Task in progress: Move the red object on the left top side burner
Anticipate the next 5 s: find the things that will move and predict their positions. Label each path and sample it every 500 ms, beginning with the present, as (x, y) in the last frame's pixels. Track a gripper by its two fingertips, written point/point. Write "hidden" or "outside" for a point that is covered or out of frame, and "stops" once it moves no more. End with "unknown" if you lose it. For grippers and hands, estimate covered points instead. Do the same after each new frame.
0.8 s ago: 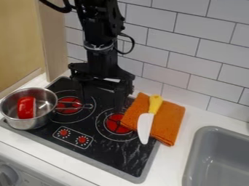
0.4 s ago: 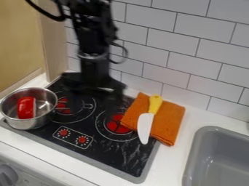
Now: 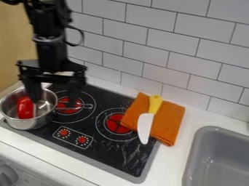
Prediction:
red and white toy sushi: (26, 108) (26, 108) (26, 108) (26, 108) (26, 108) (25, 107) (40, 93) (60, 77) (74, 72) (80, 82) (82, 82)
black robot gripper: (36, 102)/(72, 106) (10, 101)/(48, 103) (6, 103)/(43, 104) (6, 110)/(43, 111) (10, 116)/(42, 114) (11, 116)/(38, 114) (28, 101)/(51, 100) (50, 83)/(70, 84) (65, 76)/(84, 79) (70, 85)/(88, 88) (67, 86)/(90, 90)

